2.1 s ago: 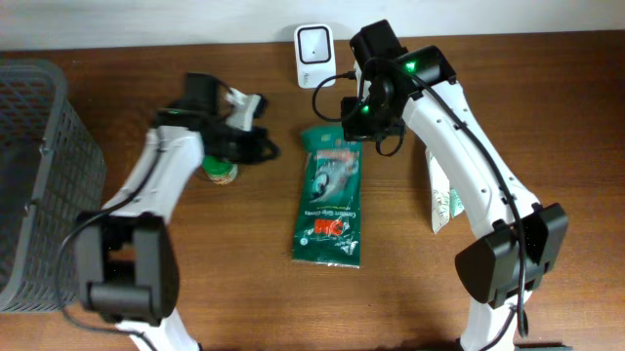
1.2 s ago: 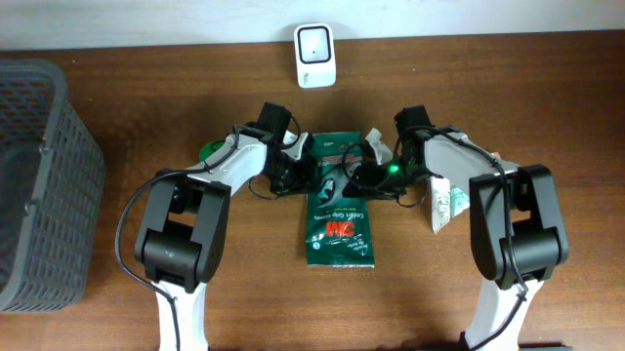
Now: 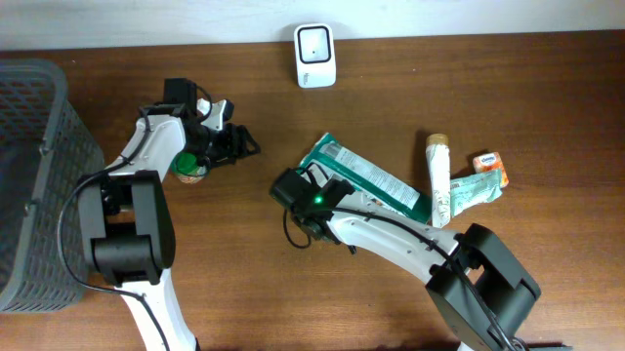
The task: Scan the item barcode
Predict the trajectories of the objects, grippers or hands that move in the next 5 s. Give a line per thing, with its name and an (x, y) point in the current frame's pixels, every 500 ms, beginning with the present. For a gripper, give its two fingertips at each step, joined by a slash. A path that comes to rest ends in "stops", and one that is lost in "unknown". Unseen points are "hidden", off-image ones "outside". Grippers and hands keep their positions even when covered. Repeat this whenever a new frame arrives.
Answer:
green 3M glove packet: (362, 192) (363, 192) (358, 194) (343, 195) (344, 192) (350, 171) (355, 151) hidden (355, 55) (388, 81) (501, 164)
robot's left gripper: (237, 155)/(259, 147) (284, 155)/(285, 155) (294, 172)/(294, 172) (312, 162)/(312, 162) (316, 190)/(316, 190) (310, 187)/(310, 187) (225, 148)/(258, 139) stops
robot's right gripper: (340, 209)/(357, 194) (387, 168)/(390, 167) (380, 175)/(394, 174) (352, 174)/(371, 173) (343, 193)/(353, 193) (352, 168)/(352, 168) (354, 151)/(354, 151) (363, 34)/(363, 34) (350, 55)/(350, 55) (365, 54)/(365, 54) (506, 136)/(507, 136)

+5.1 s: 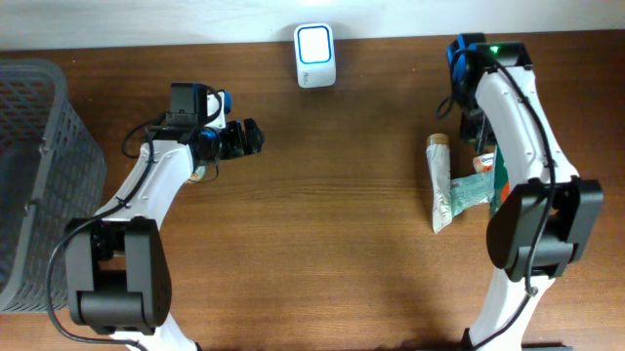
green 3M glove packet: (516, 175) (529, 173) stops
small jar with green lid: (188, 165) (188, 165) (188, 165) (194, 165) (221, 166) (269, 175) (312, 181) (304, 173) (306, 173) (320, 143) (338, 96)
robot's left gripper: (222, 144)/(260, 135) (222, 145)/(260, 135) (226, 147)/(251, 141) (151, 144)/(197, 138) (179, 151)/(203, 150) (286, 165)/(309, 170) (255, 130)/(298, 136) (156, 121)/(203, 111) stops
robot's right gripper: (505, 143)/(505, 143) (420, 124)/(460, 128) (354, 112)/(391, 113) (346, 114)/(383, 113) (346, 114)/(383, 114) (351, 109)/(389, 108) (370, 107)/(411, 109) (286, 164)/(324, 143) (291, 178)/(315, 158) (297, 144)/(316, 137) (349, 75)/(349, 79)

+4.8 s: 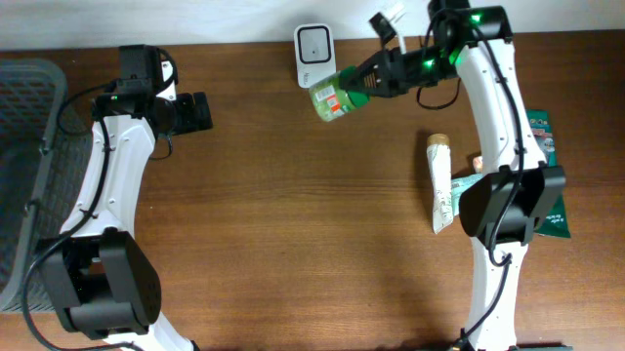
small jar with green lid: (338, 96) hidden hidden hidden (362, 168) (407, 159) (430, 154) stops
robot's right gripper: (343, 84)/(346, 87) (304, 88)/(319, 75) (313, 25)/(322, 4) (318, 40)/(325, 20) (338, 141)/(355, 127) (411, 152)/(449, 144) (441, 109)/(498, 94) (457, 61)/(523, 42) (450, 163)/(513, 147) (424, 220)/(475, 204) (424, 220)/(475, 204)

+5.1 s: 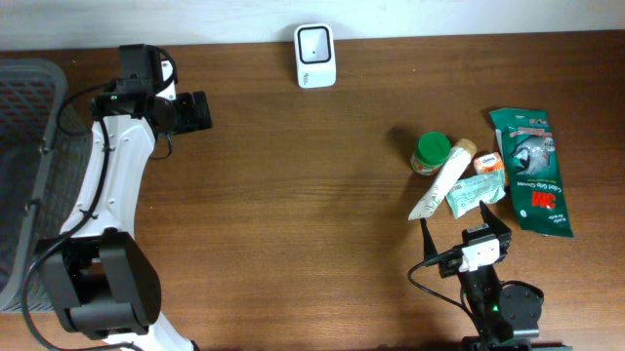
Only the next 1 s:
robot's left gripper: (156, 121)/(203, 111) (117, 154)/(178, 151) (150, 222)/(206, 225)

